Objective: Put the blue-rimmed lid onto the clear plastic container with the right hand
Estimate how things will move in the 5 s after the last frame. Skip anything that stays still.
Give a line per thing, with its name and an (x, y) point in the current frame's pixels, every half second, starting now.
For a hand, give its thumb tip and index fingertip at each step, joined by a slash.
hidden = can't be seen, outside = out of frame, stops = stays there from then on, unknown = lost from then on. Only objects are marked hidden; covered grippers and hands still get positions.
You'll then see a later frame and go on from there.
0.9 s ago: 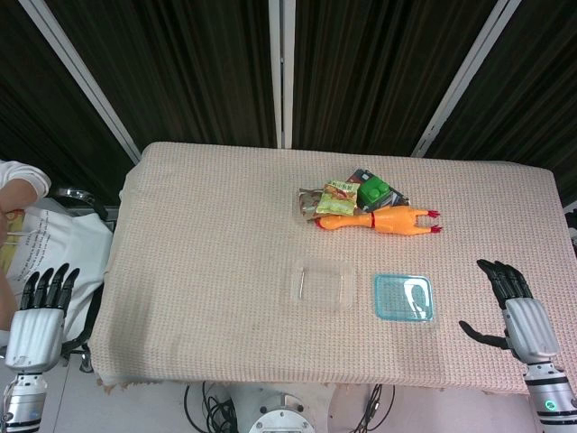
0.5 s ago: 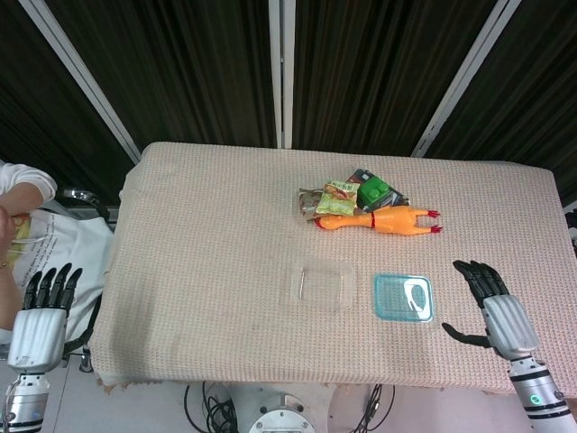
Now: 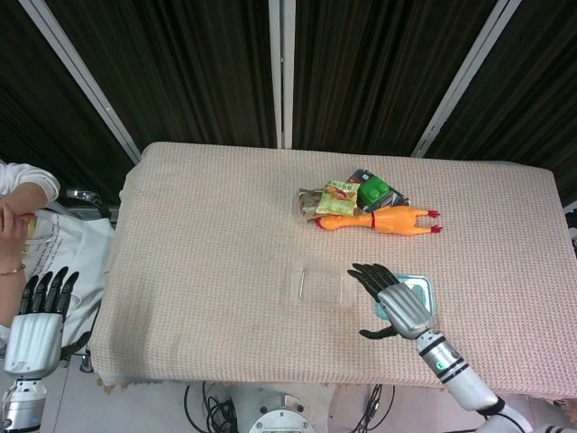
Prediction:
blue-rimmed lid: (403, 298) (403, 298) (403, 298) (403, 298) (403, 298) (409, 290) (388, 280) (340, 274) (321, 278) (323, 277) (325, 276)
right robot hand: (359, 332)/(347, 271) (342, 309)/(330, 251) (359, 308)/(347, 251) (410, 328)/(398, 271) (408, 325)/(397, 269) (410, 317)/(401, 262) (392, 306)/(378, 251) (348, 299)/(325, 245) (328, 302)/(305, 249) (329, 301)/(309, 248) (331, 300)/(311, 246)

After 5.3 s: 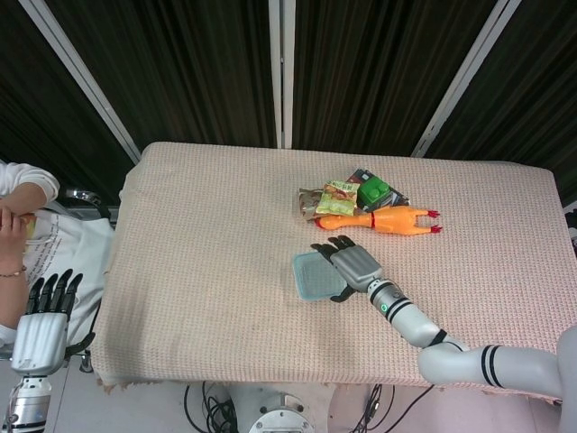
right robot hand: (330, 299)/(310, 245) (331, 300)/(308, 248) (331, 314)/(302, 260) (323, 320)/(292, 269) (316, 320)/(286, 271) (320, 323)/(289, 273) (333, 336)/(300, 285) (337, 344)/(303, 294) (341, 332)/(312, 280) (347, 310)/(325, 255) (344, 306)/(323, 253)

